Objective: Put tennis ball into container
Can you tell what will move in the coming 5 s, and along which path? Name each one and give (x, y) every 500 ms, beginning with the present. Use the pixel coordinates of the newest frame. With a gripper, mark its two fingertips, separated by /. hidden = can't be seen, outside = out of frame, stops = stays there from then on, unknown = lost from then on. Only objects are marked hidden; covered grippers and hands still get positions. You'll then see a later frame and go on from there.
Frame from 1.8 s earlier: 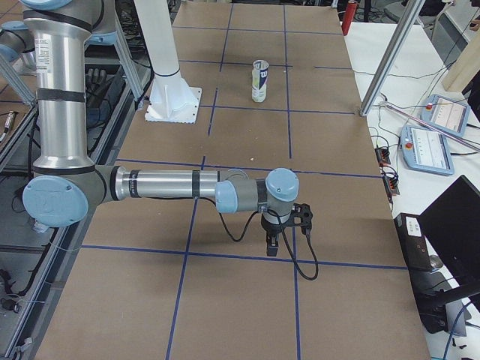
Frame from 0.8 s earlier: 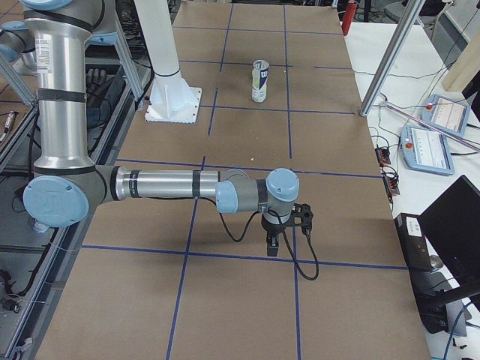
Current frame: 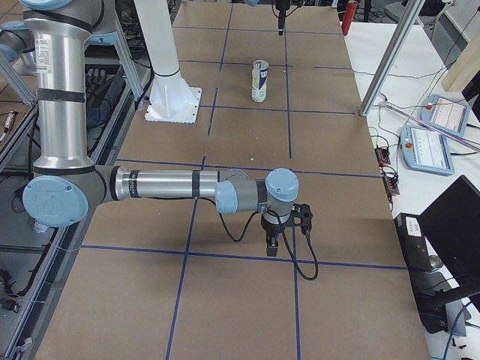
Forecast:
yellow tennis ball: hidden hidden hidden hidden hidden hidden hidden hidden (268, 24) (266, 38) (264, 50)
robot's left gripper: (280, 30)/(278, 37) (272, 49)/(272, 56) (263, 59)/(264, 67) (259, 63)/(260, 72) (256, 67)/(257, 75) (255, 70)/(256, 78) (255, 65)/(255, 71) (260, 35)/(260, 41) (267, 22)/(268, 28) (266, 34)/(267, 40) (262, 50)/(263, 56)

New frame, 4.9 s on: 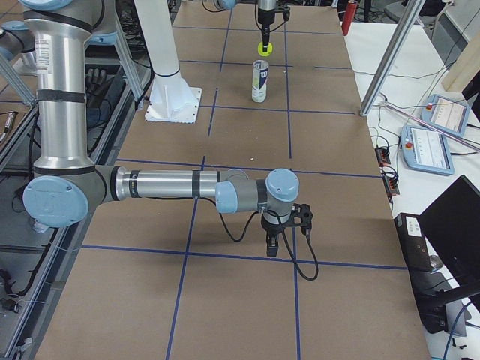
yellow tennis ball: (265, 49) (263, 55) (262, 61) (260, 67) stops
robot's left gripper: (262, 47)/(263, 53) (261, 54)/(261, 60) (259, 53)/(259, 61) (257, 49)/(257, 57) (270, 35)/(267, 43) (283, 20)/(277, 27) outside outside stops

